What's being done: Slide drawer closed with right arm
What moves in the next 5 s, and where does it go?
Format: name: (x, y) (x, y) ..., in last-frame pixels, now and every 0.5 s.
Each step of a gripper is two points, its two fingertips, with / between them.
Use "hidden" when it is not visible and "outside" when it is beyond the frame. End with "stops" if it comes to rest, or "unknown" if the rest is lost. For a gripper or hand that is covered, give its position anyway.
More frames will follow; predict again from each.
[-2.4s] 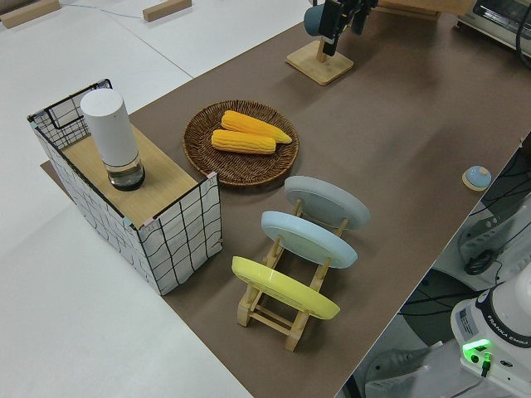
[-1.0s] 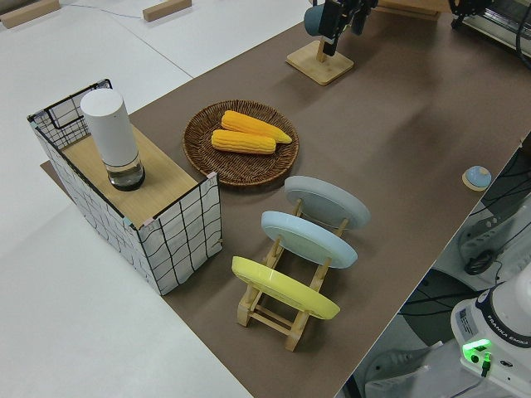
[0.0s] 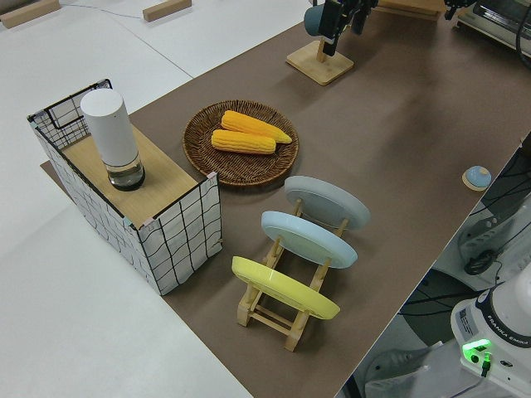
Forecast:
right gripper: (446, 18)/(450, 19) (442, 18)/(445, 18) (437, 13)/(441, 14) (434, 8)/(437, 9) (430, 3)/(433, 3) outside outside outside outside outside outside

